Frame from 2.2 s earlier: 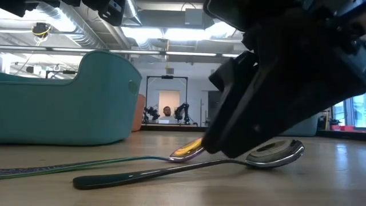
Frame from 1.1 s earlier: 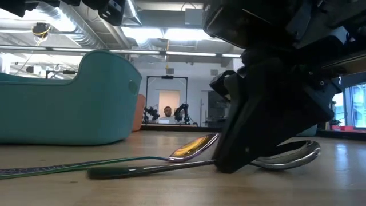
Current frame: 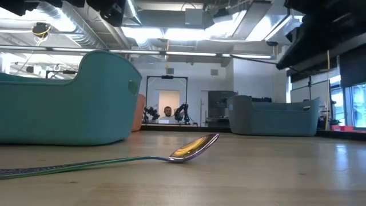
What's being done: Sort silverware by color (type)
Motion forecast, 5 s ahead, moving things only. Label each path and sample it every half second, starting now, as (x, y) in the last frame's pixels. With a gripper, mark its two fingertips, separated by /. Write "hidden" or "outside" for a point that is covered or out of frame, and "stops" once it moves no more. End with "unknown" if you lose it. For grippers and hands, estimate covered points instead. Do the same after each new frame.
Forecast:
dark silver spoon: (277, 65) (270, 69) (270, 89) (270, 101) hidden hidden hidden hidden hidden hidden hidden
robot's left gripper: outside outside (168, 18)/(167, 15) (171, 31)/(171, 28) (171, 36)/(171, 35) (171, 36)/(171, 33) (171, 38)/(171, 34) (171, 27)/(169, 20) (186, 10)/outside (161, 21)/outside (102, 78)/(96, 60)
robot's right gripper: (279, 68)/(279, 68) (269, 70)/(269, 70) (264, 85)/(264, 85) (266, 109)/(266, 109) (263, 124)/(263, 124) (258, 110)/(262, 109) (236, 71)/(239, 72) (246, 59)/(241, 64) (266, 64)/(256, 71) (284, 87)/(269, 93) (292, 97)/(275, 103)

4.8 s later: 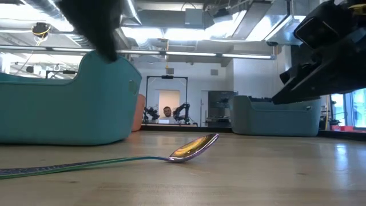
iridescent rainbow spoon: (110, 160) (110, 160) (110, 160) (110, 160) (110, 160) (110, 160) (112, 150) (115, 133) (117, 120) hidden hidden
robot's left gripper: (116, 57)/(108, 31) (108, 117)/(102, 110) (119, 102)/(117, 89) outside outside (117, 41)/(122, 11) (135, 160)/(145, 167) (128, 171)/(131, 176) (137, 79)/(137, 78) (110, 5)/(110, 4) (80, 86)/(80, 86)
robot's right gripper: (292, 97)/(275, 102) (293, 99)/(277, 104) (295, 103)/(278, 108) (293, 101)/(277, 107) (293, 101)/(277, 107) (293, 101)/(277, 107) (296, 108)/(279, 112) (293, 112)/(278, 115) (293, 111)/(277, 113) (302, 103)/(281, 108) (297, 101)/(276, 103)

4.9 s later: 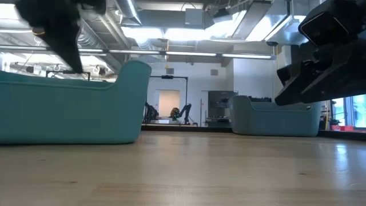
robot's left gripper: (82, 72)/(82, 72) (68, 124)/(67, 124) (71, 118)/(67, 120) (86, 45)/(83, 39) outside outside outside outside outside outside (102, 47)/(102, 47)
robot's right gripper: (300, 101)/(278, 104) (291, 100)/(272, 102) (290, 101)/(272, 102) (290, 100)/(271, 101) (289, 106)/(271, 106) (288, 105)/(271, 106) (287, 105)/(270, 105) (285, 105)/(269, 105) (285, 104)/(268, 105) (283, 101)/(267, 102) (285, 101)/(268, 103)

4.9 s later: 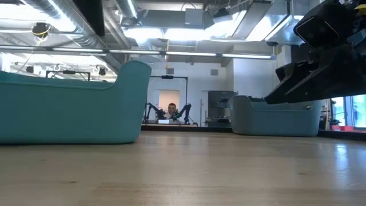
robot's left gripper: (101, 34)/(100, 34) (76, 100)/(76, 100) (73, 116)/(71, 117) (81, 91)/(78, 93) (119, 15)/(115, 8) (114, 12)/(109, 4) (115, 12)/(110, 4) (130, 25)/(127, 14) (119, 9)/outside outside outside
robot's right gripper: (285, 101)/(268, 102) (286, 101)/(269, 103) (286, 102)/(269, 103) (306, 95)/(283, 98) outside outside outside/(321, 181) outside outside outside outside

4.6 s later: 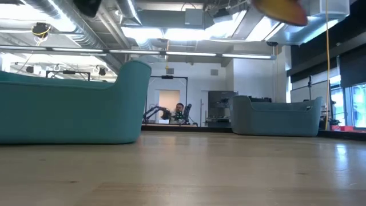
iridescent rainbow spoon: (277, 8) (268, 8) (259, 8) (254, 8) hidden hidden hidden hidden hidden hidden hidden
robot's left gripper: outside outside outside outside outside outside (72, 45)/(72, 44) (70, 79)/(70, 78) (75, 96)/(76, 96) (66, 72)/(62, 70) (74, 31)/(70, 25)
robot's right gripper: outside outside outside outside outside outside/(317, 18) (365, 34)/(321, 47) (359, 84)/(319, 83) (342, 100)/(309, 95) (331, 104)/(302, 98) (278, 90)/(266, 85)

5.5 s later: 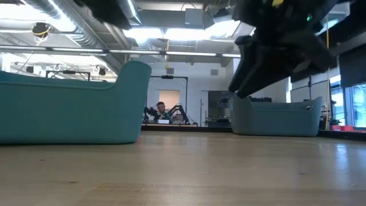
robot's left gripper: (129, 26)/(126, 21) (148, 31)/(146, 27) (133, 43)/(132, 39) (115, 57)/(115, 56) (108, 59)/(108, 59) (101, 63)/(101, 63) (97, 54)/(97, 54) stops
robot's right gripper: (240, 96)/(232, 91) (250, 72)/(246, 73) (254, 68)/(252, 70) (264, 65)/(264, 66) (277, 62)/(277, 62) (286, 61)/(286, 61) (288, 57)/(288, 57) stops

